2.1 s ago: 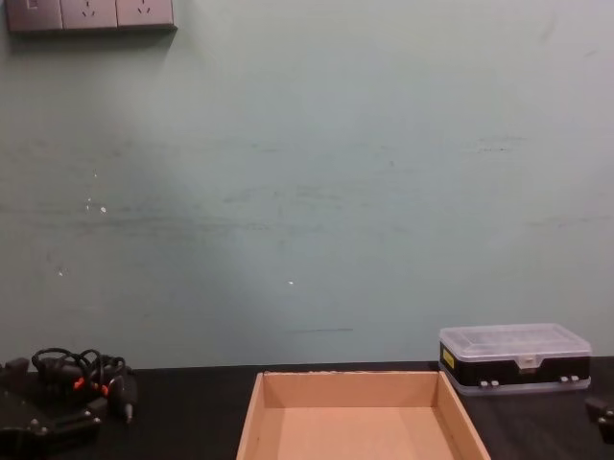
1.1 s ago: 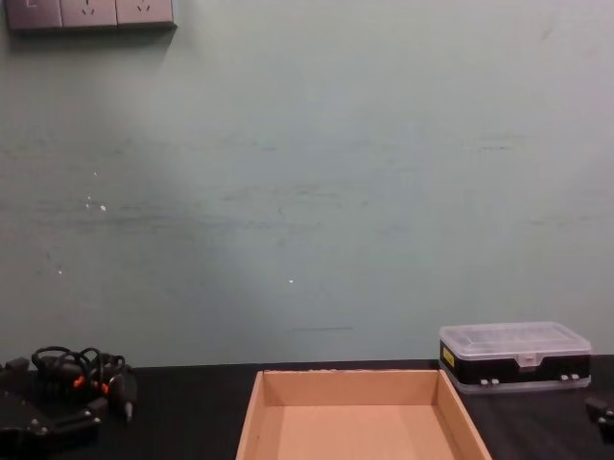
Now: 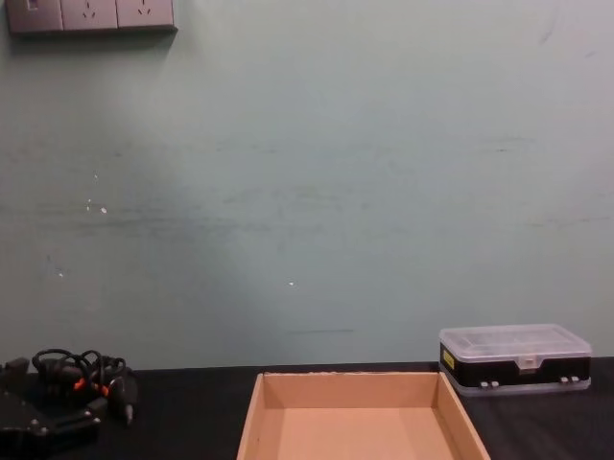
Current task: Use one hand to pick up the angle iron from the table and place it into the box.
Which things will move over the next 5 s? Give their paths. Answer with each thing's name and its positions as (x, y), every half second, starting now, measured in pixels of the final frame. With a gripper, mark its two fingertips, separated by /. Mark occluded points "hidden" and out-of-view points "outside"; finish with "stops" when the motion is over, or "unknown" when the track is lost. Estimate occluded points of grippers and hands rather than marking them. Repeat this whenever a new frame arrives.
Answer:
silver angle bracket: hidden hidden hidden hidden hidden hidden (497, 398) (407, 368) (388, 396) (364, 428) (359, 434)
robot's right gripper: outside outside outside outside outside outside (504, 376)/(508, 371) (398, 357)/(404, 353) (383, 378)/(388, 375) (376, 382)/(393, 371) (362, 389)/(404, 364)

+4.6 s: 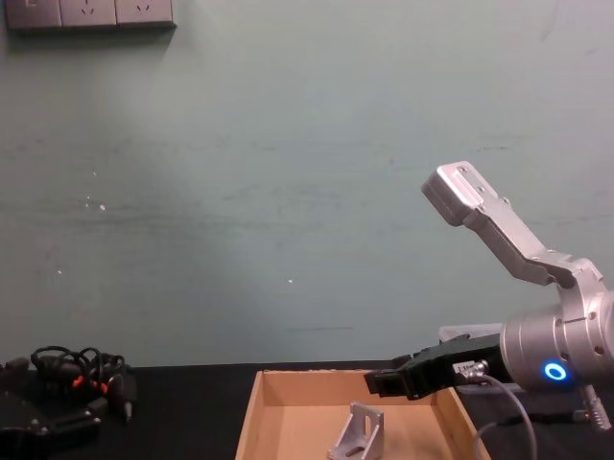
robot's right gripper: (372, 383)/(395, 369) (363, 391)/(409, 362) (402, 394)/(453, 357) outside/(521, 406) outside outside outside outside outside outside (425, 450)/(430, 442)

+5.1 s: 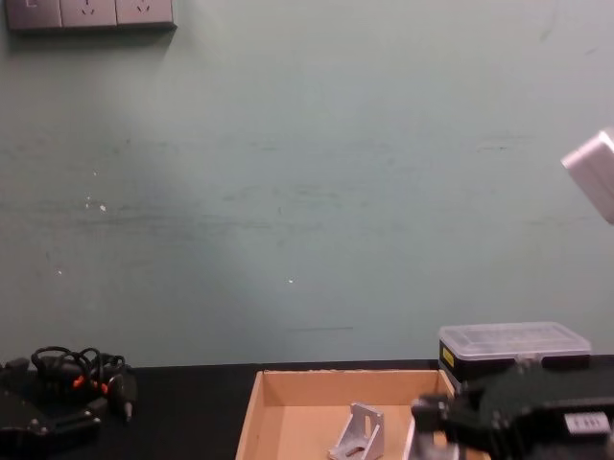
silver angle bracket: (433, 443) (426, 407) (428, 426) (430, 443) stops
robot's right gripper: (420, 417)/(425, 411) (413, 371)/(418, 366) (410, 402)/(415, 397) (403, 404)/(417, 392) (390, 414)/(426, 383) (385, 408)/(432, 366) (387, 447)/(440, 389) outside outside outside outside

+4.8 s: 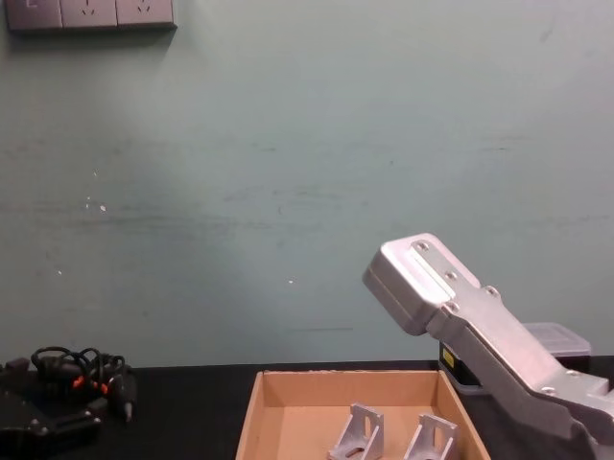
silver angle bracket: hidden hidden hidden hidden hidden hidden (333, 375) (304, 413) (298, 427) (298, 446) (298, 453)
robot's right gripper: outside outside outside outside outside (318, 402)/(352, 378) (322, 359)/(352, 342) (290, 399)/(319, 384) (283, 414)/(312, 398) (277, 415)/(319, 394) (267, 421)/(332, 388)

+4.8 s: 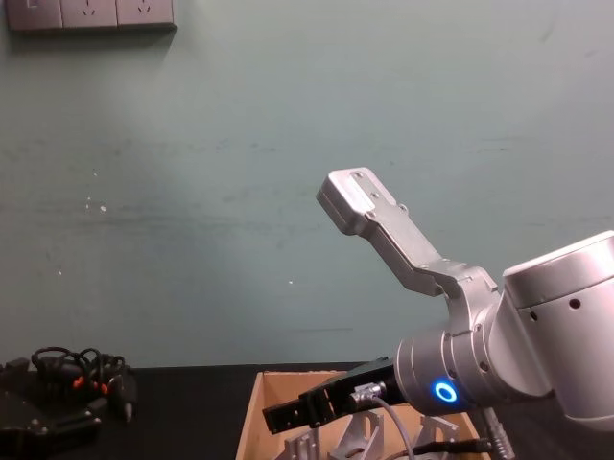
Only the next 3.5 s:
robot's right gripper: (270, 420)/(328, 389) (268, 416)/(333, 382) (306, 367)/(373, 338) (410, 359)/(483, 333) (466, 365)/(545, 340) (463, 364)/(542, 339) stops

